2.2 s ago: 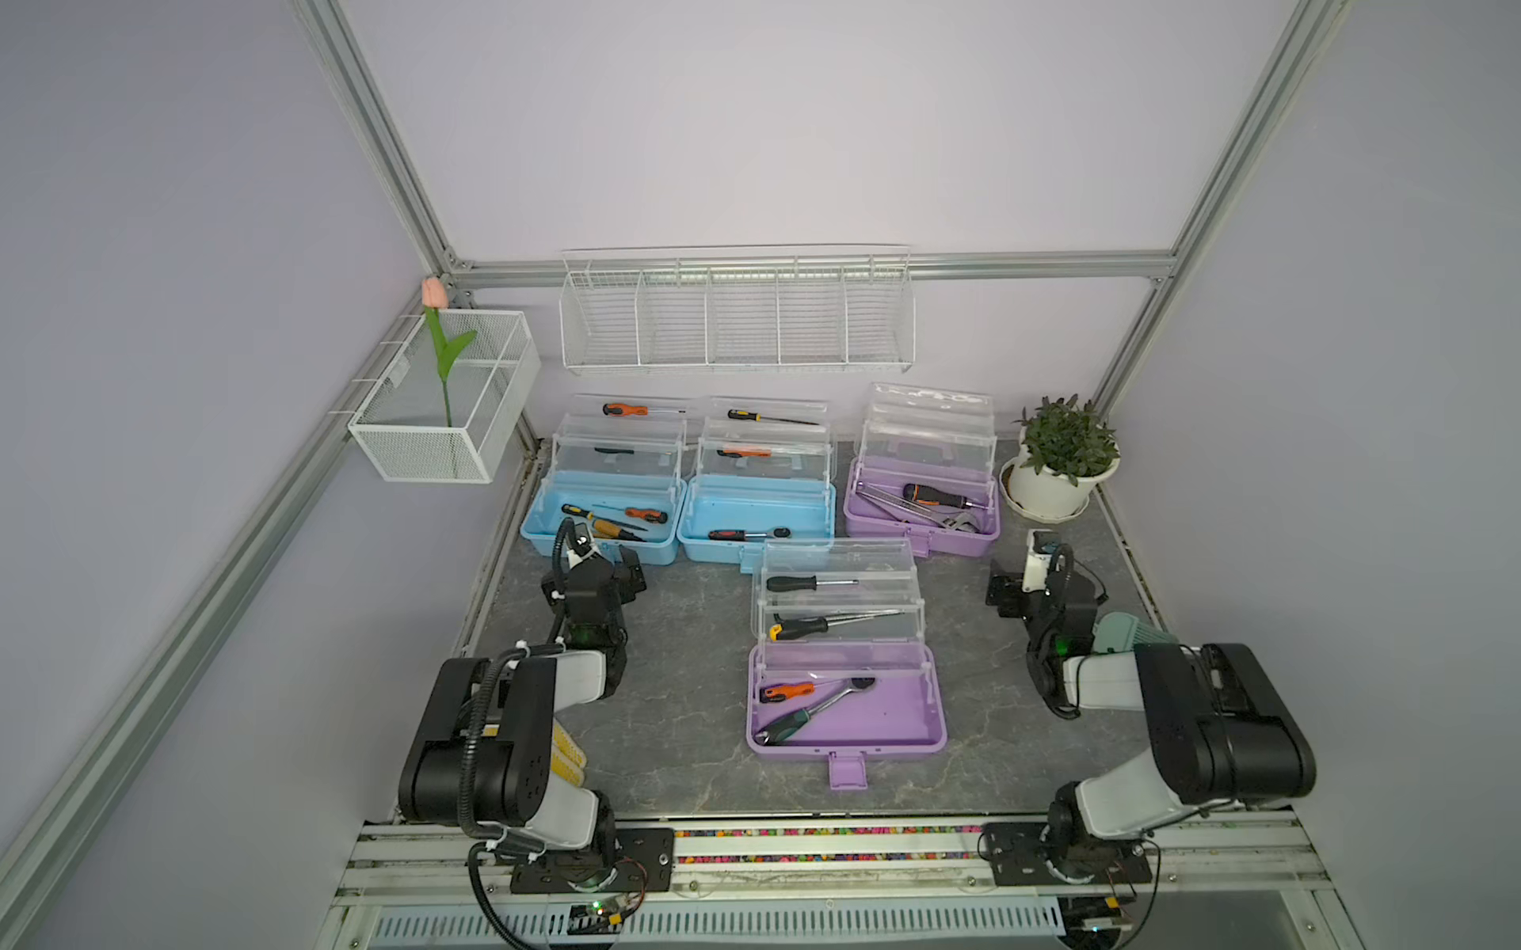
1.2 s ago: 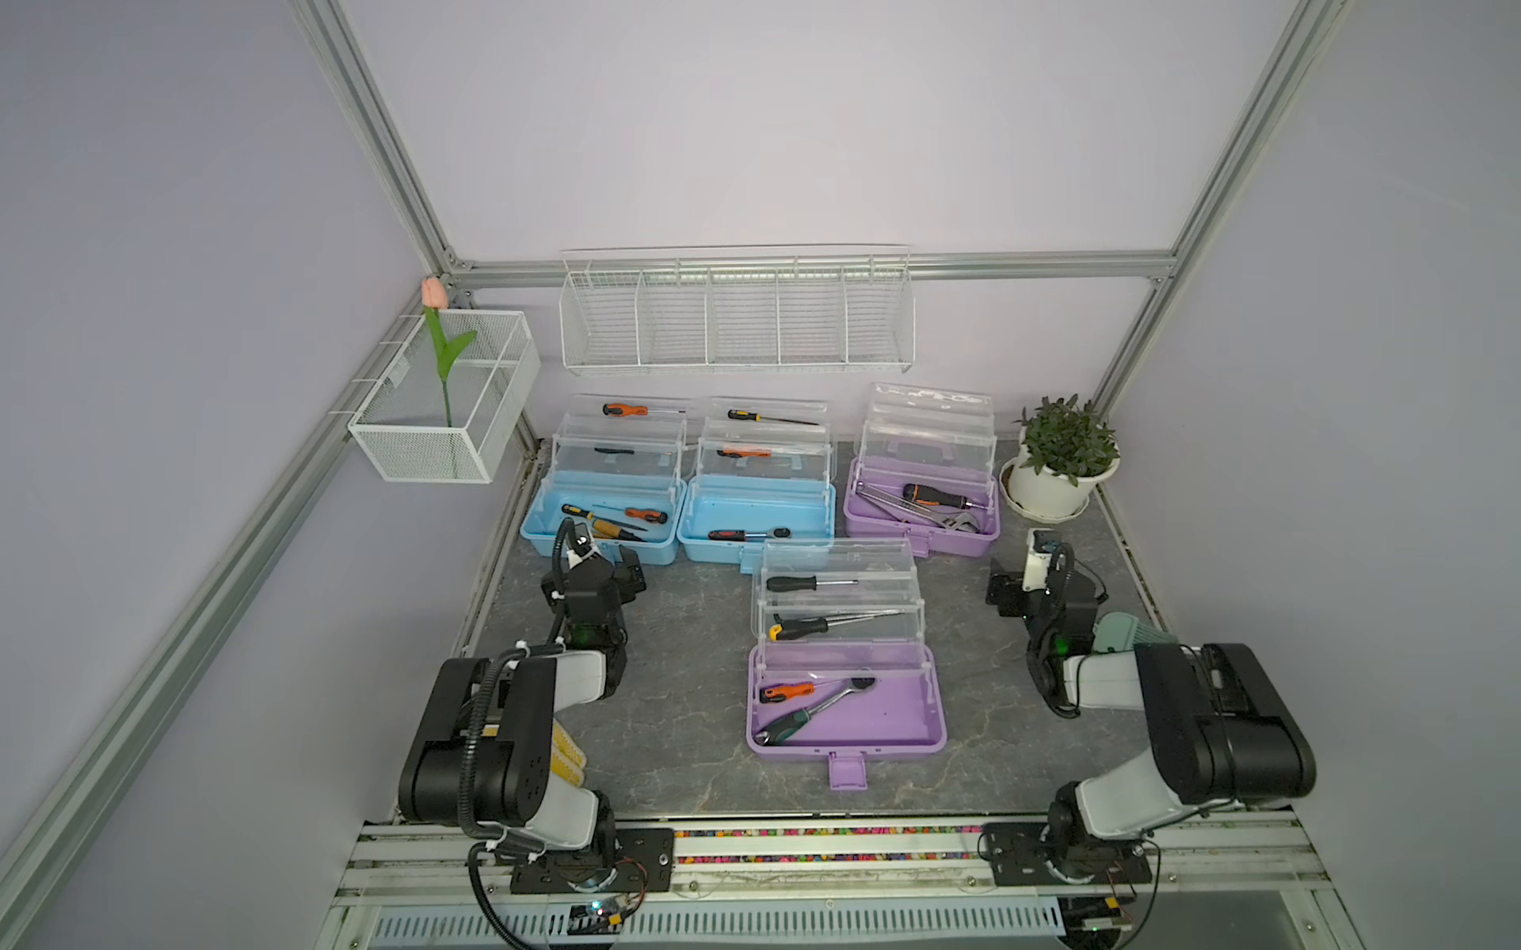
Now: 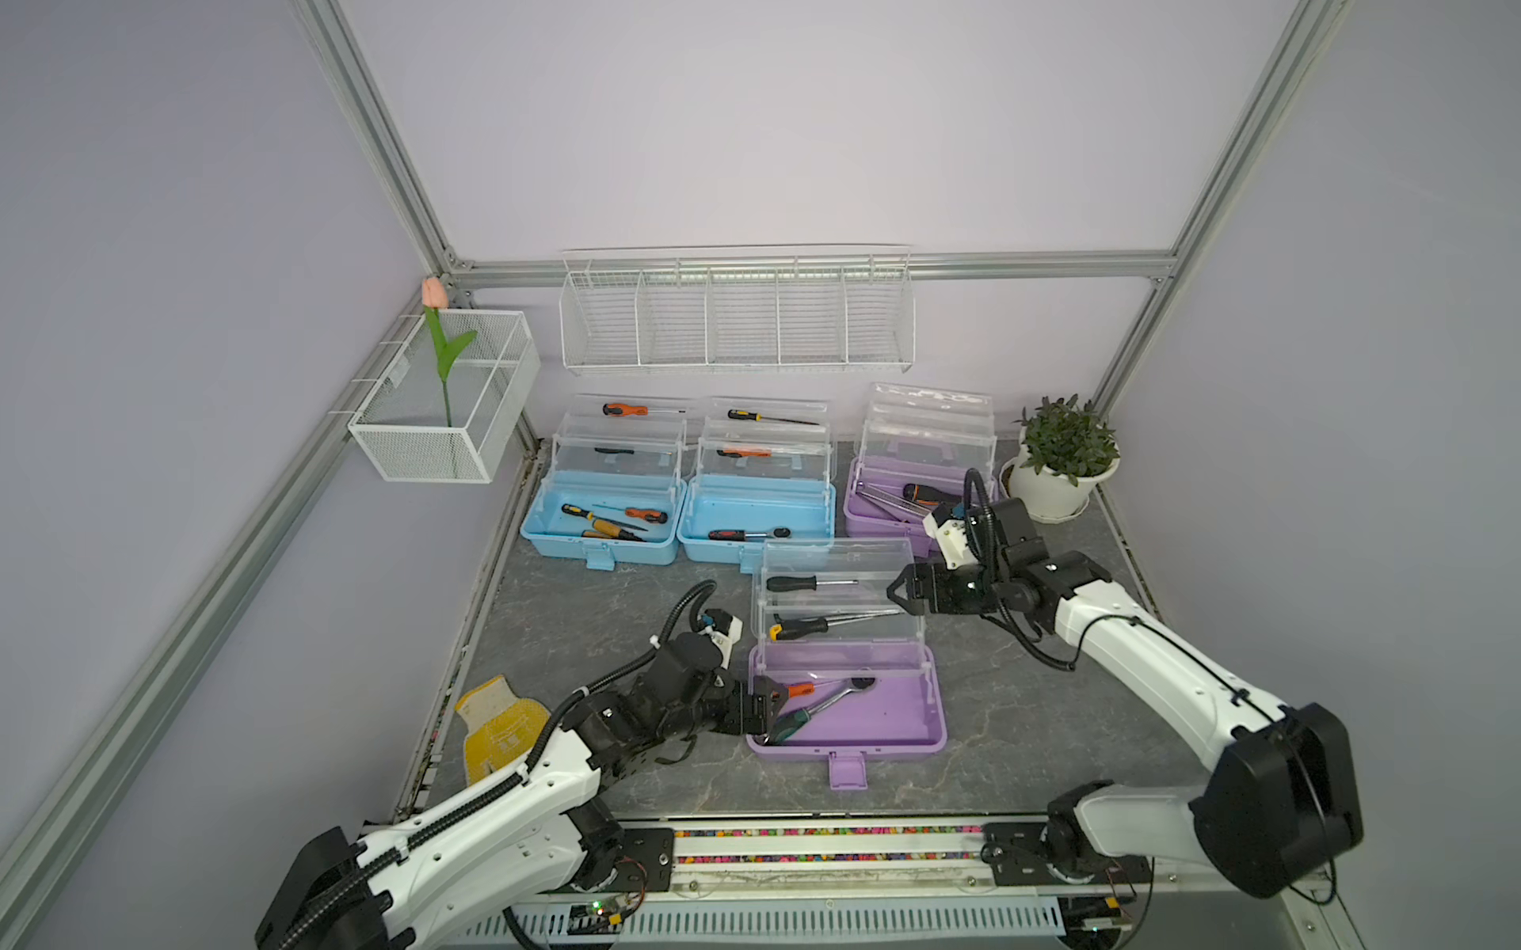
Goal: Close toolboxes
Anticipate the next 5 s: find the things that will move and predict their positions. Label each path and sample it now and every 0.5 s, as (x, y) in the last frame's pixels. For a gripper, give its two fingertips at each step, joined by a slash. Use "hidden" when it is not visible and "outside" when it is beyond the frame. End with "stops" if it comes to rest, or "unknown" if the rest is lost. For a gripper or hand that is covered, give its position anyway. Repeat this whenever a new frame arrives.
left gripper: (782, 686)/(770, 729) (802, 704)/(786, 747) (823, 738)/(804, 778) (839, 747)/(822, 785) (829, 711)/(811, 756) (733, 632)/(726, 688) (711, 603)/(715, 648) (711, 615)/(718, 658) (701, 632)/(711, 670) (707, 651)/(715, 691) (712, 685)/(716, 717)
right gripper: (891, 596)/(905, 570) (859, 590)/(871, 566) (830, 587)/(840, 561) (803, 576)/(812, 551) (899, 606)/(903, 575) (921, 666)/(919, 630) (920, 660)/(922, 627) (924, 658)/(922, 625) (922, 634)/(917, 603) (905, 624)/(908, 593) (905, 622)/(910, 589)

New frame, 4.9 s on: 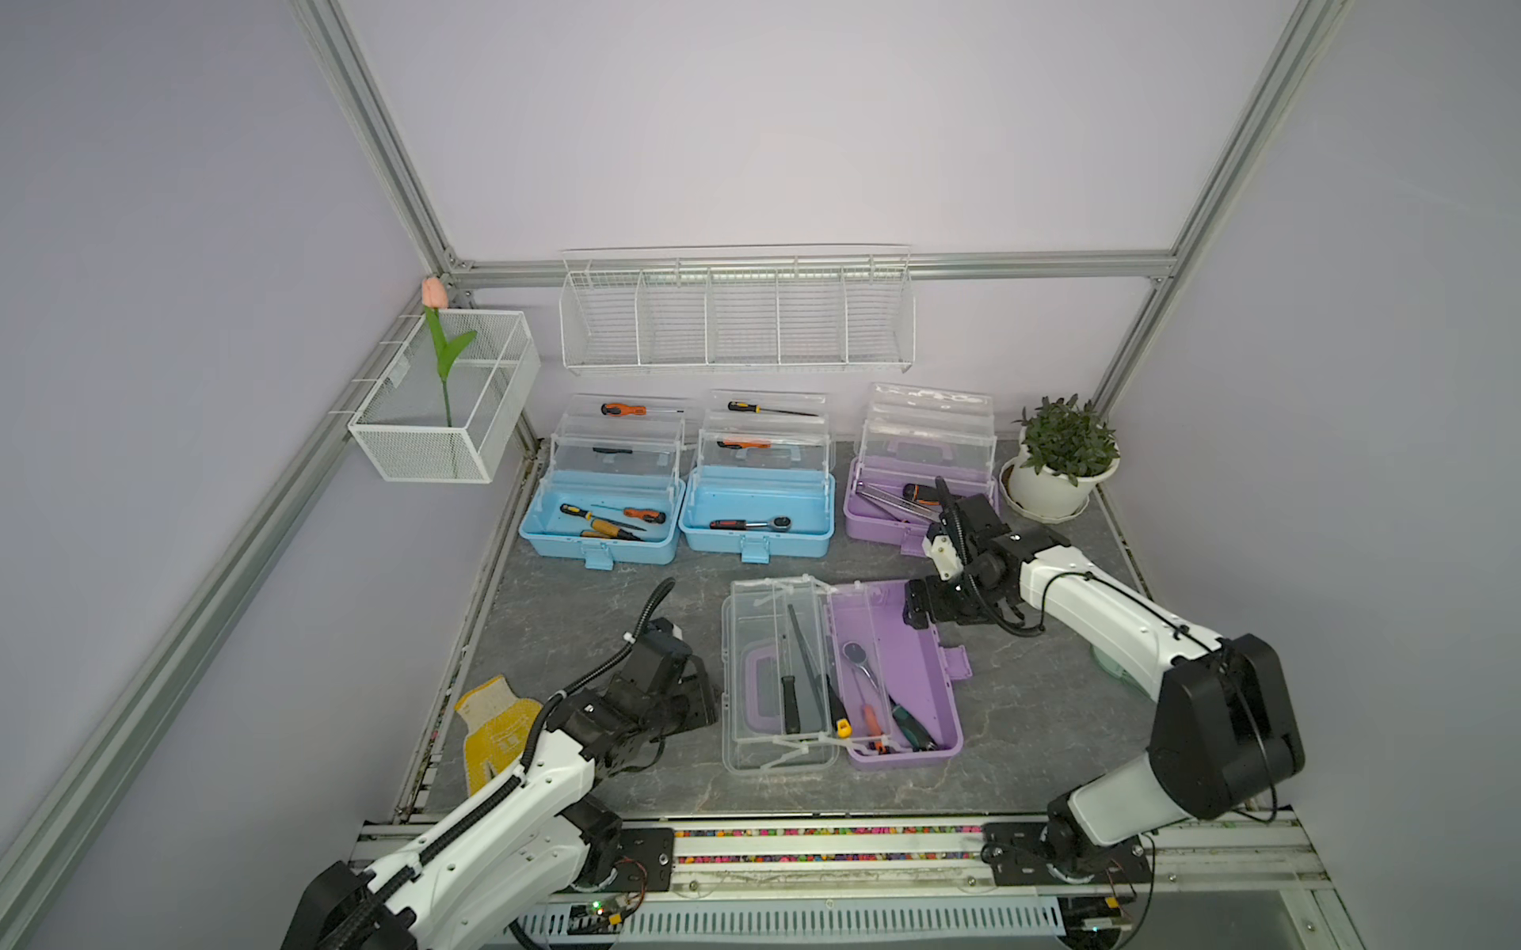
purple toolbox with clear lid: (844, 674) (844, 674) (844, 674) (829, 668) (812, 661) (808, 656) (812, 654) (832, 657) (844, 659) (853, 661) (860, 663)
left gripper: (711, 684)/(715, 717) (722, 691)/(718, 717) (730, 696)/(725, 717) (724, 672)/(719, 700) (718, 645)/(713, 680) (729, 630)/(722, 671) (751, 624)/(740, 670) (822, 628)/(810, 672) (856, 633)/(842, 676) (877, 638)/(862, 680) (891, 638)/(875, 680)
right gripper: (905, 622)/(910, 589) (903, 620)/(908, 589) (905, 620)/(913, 594) (901, 625)/(908, 603) (894, 632)/(903, 613) (890, 634)/(900, 617) (889, 634)/(899, 617) (893, 634)/(900, 619) (905, 628)/(913, 614) (918, 621)/(929, 607) (932, 616)/(944, 602)

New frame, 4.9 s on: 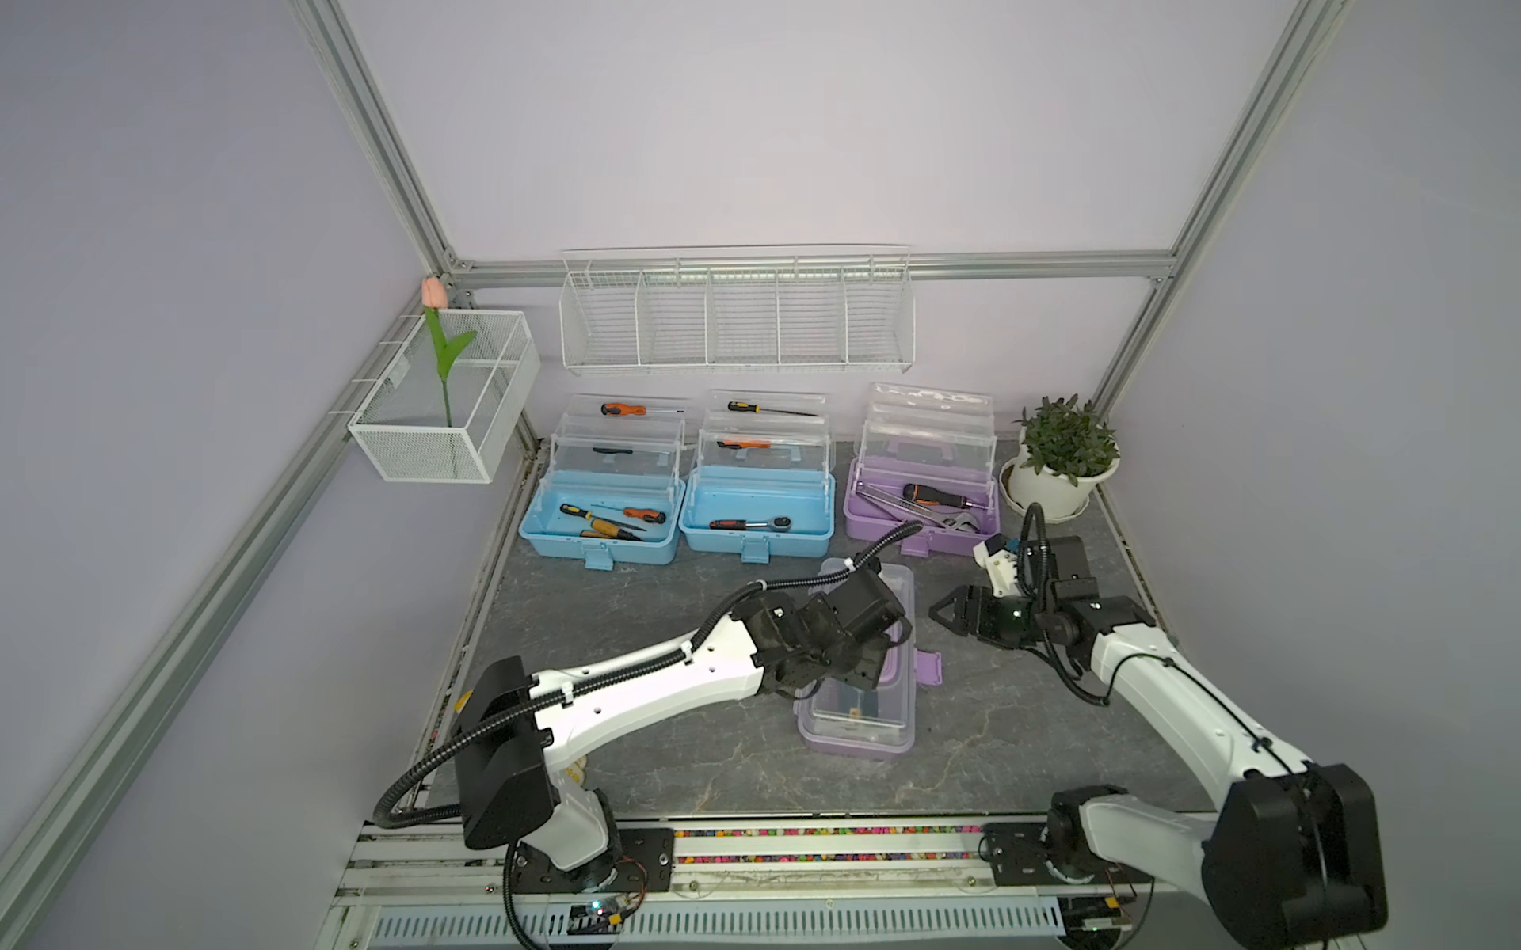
purple toolbox with clear lid: (860, 663) (860, 663) (859, 662) (844, 660) (808, 651) stops
left gripper: (894, 641)/(877, 684) (882, 627)/(869, 666) (881, 626)/(869, 664) (862, 615)/(855, 653) (815, 615)/(810, 648) stops
right gripper: (929, 615)/(941, 601) (945, 617)/(957, 607) (945, 633)/(957, 623) (937, 649)/(948, 640) (906, 662)/(916, 650) (886, 657)/(895, 645) (881, 654)/(890, 643) (889, 651)/(898, 641) (882, 646)/(891, 636) (867, 639)/(877, 629) (866, 634)/(876, 626)

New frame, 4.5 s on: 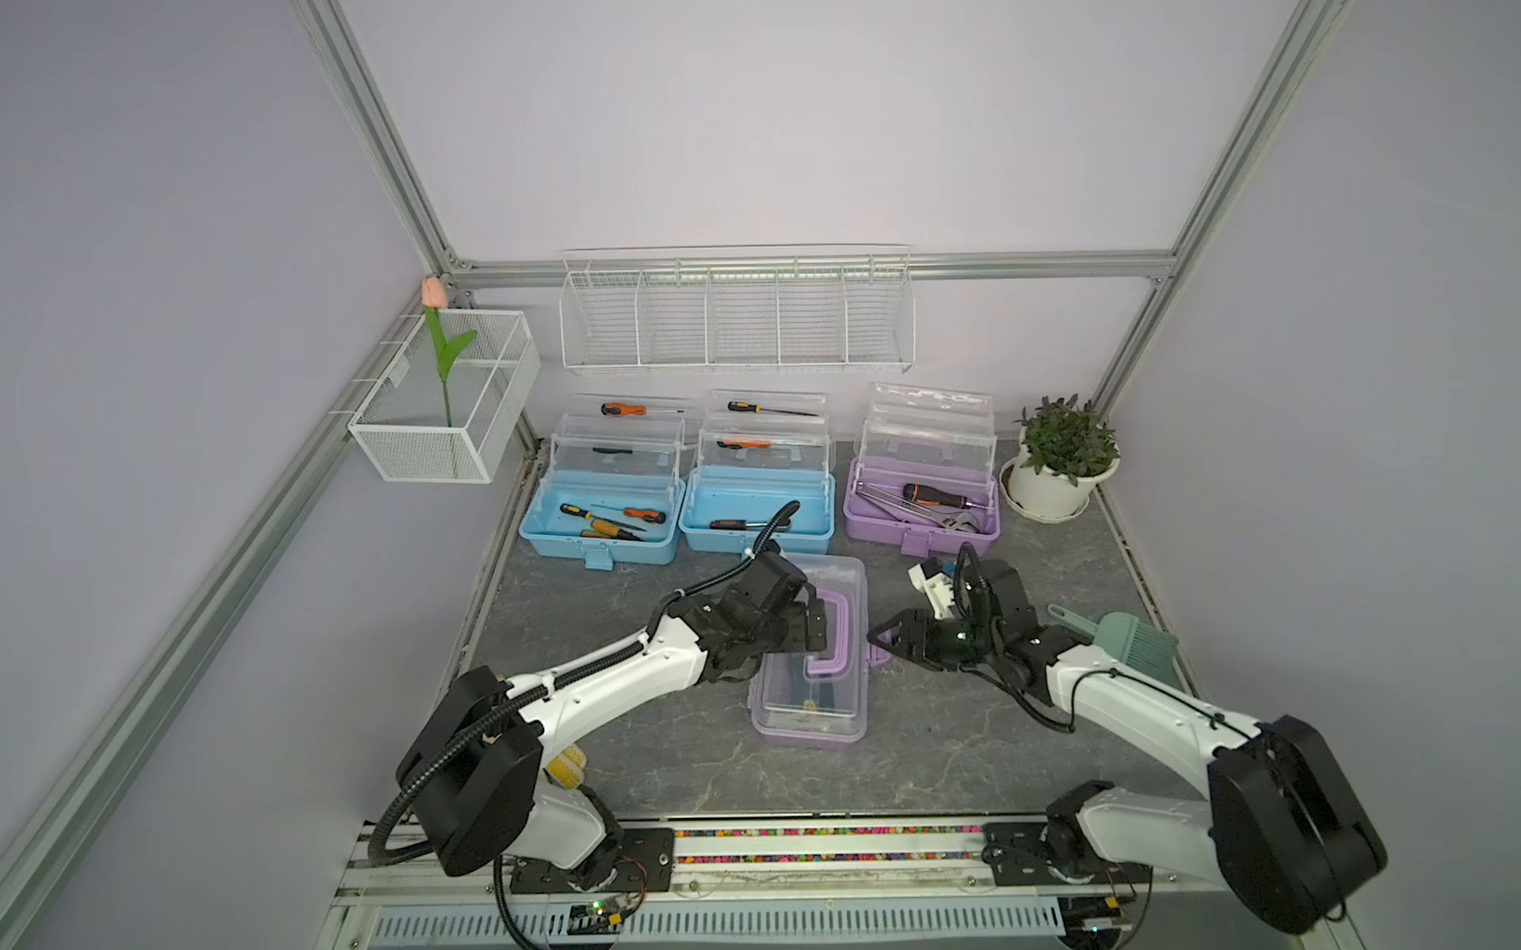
purple toolbox with clear lid: (810, 651) (810, 651) (810, 651) (796, 652) (782, 653) stops
right gripper: (867, 639)/(877, 629) (866, 634)/(876, 626) (865, 629)/(875, 622) (850, 632)/(859, 623) (834, 634)/(844, 625) (833, 633)/(843, 624) (832, 632)/(841, 622) (832, 650)/(841, 636) (846, 657)/(854, 642) (864, 663)/(871, 647) (846, 666)/(853, 650)

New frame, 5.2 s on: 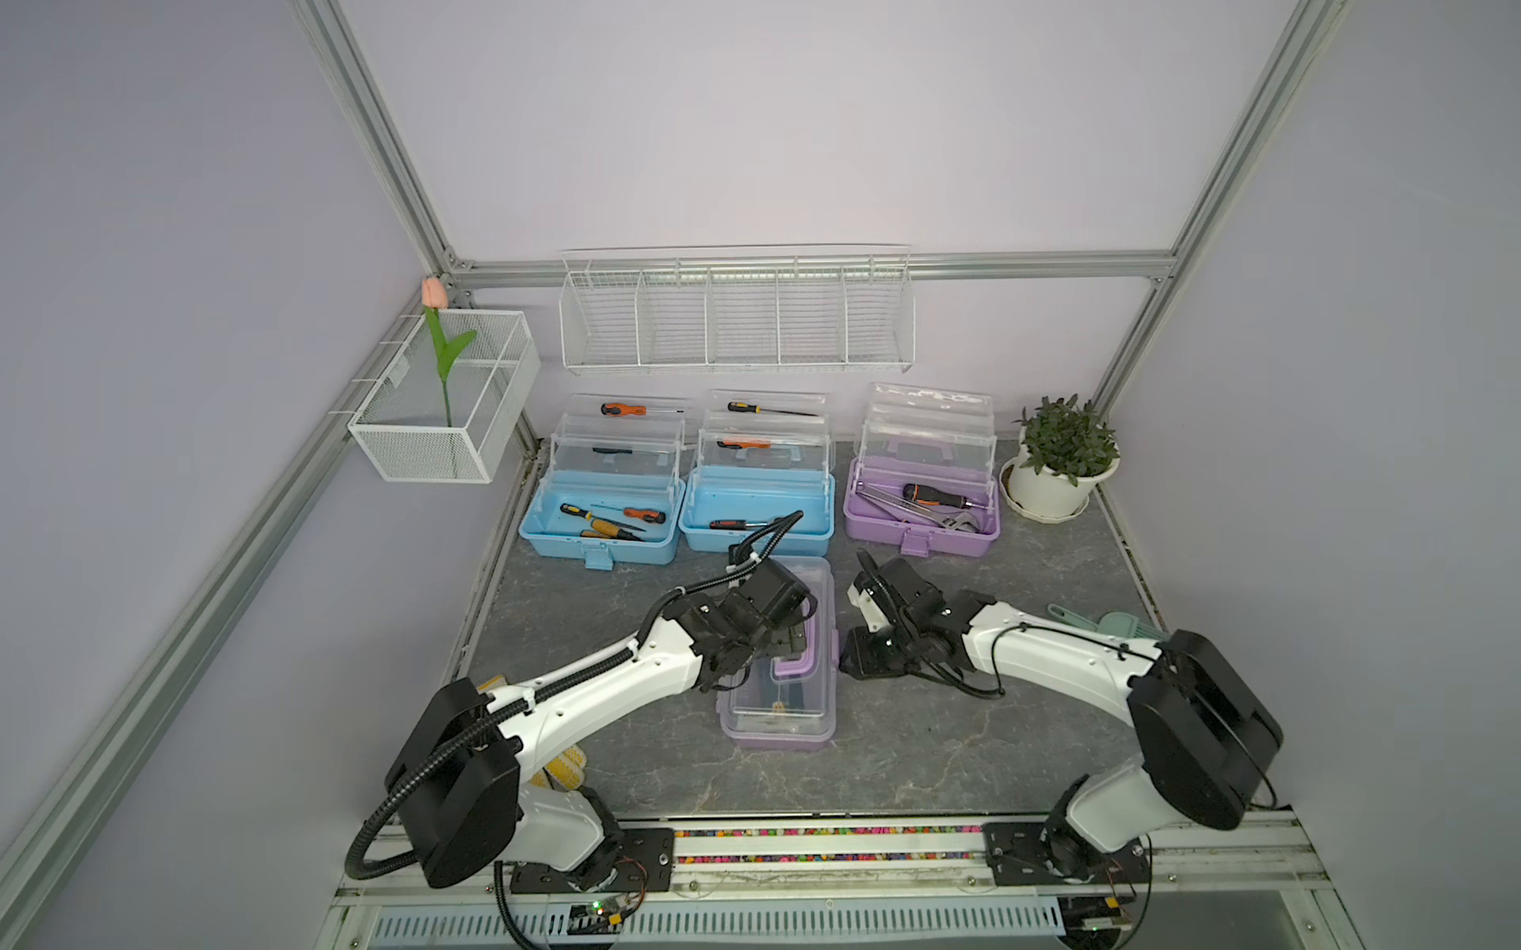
purple toolbox with clear lid: (780, 653) (763, 647) (723, 639) (675, 632) stops
purple toolbox with clear lid: (922, 477) (922, 477) (922, 477) (922, 477) (922, 477) (924, 483) (932, 509) (941, 537) stops
left gripper: (806, 622)/(799, 653) (785, 612)/(778, 644) (738, 594)/(731, 627) (691, 570)/(687, 608) (701, 573)/(703, 618) (713, 596)/(715, 644) (733, 601)/(732, 648) (752, 602)/(749, 647) (746, 605)/(742, 652) stops
right gripper: (839, 667)/(846, 651) (885, 581)/(892, 559) (900, 526)/(905, 500) (869, 516)/(872, 491) (847, 514)/(848, 490) (854, 538)/(849, 514) (901, 606)/(895, 578) (951, 644)/(953, 615) (963, 608)/(973, 583) (959, 595)/(971, 571) (963, 591)/(974, 568)

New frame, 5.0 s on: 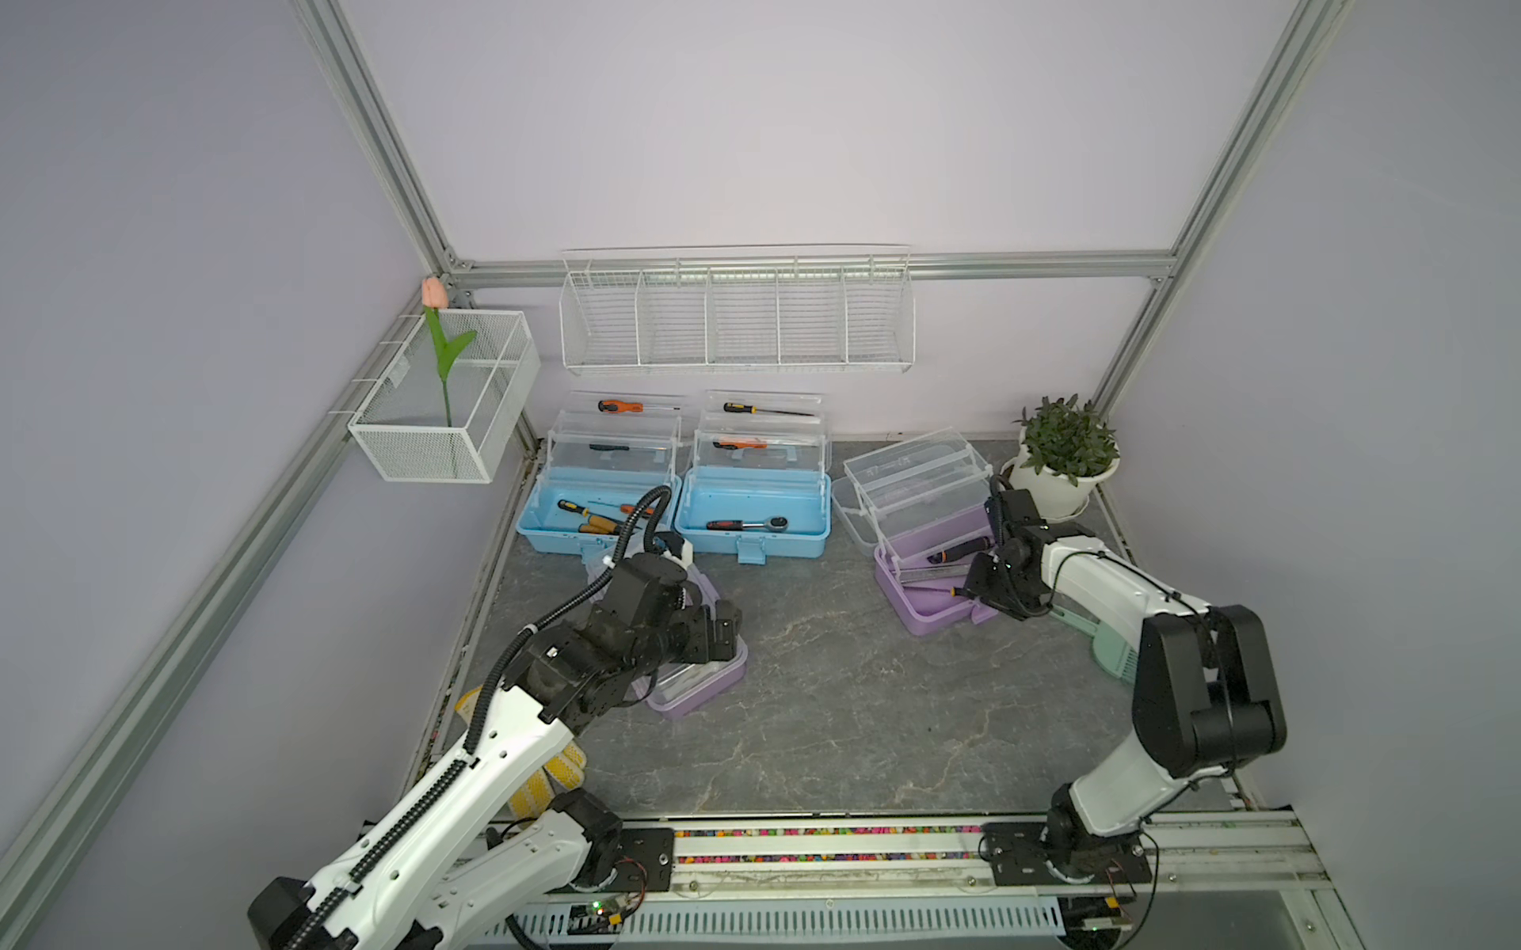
purple toolbox with clear lid: (673, 632) (673, 632) (669, 630) (668, 627) (668, 625) (668, 625) (667, 626) (659, 631) (632, 646) stops
purple toolbox with clear lid: (941, 534) (943, 564) (940, 588) (916, 617) (892, 649) (883, 660) (882, 660) (880, 660) (872, 658) stops
left gripper: (737, 608)/(732, 658) (734, 609)/(731, 659) (738, 620)/(734, 668) (746, 616)/(744, 663) (751, 612)/(751, 657) (758, 592)/(755, 637) (755, 591)/(746, 629) (742, 604)/(730, 636) (724, 624)/(718, 656) (752, 648)/(747, 674) (768, 658)/(763, 679)
right gripper: (962, 591)/(974, 568) (988, 620)/(998, 596) (1000, 636)/(1009, 613) (990, 658)/(994, 629) (979, 684)/(977, 649) (971, 688)/(970, 652) stops

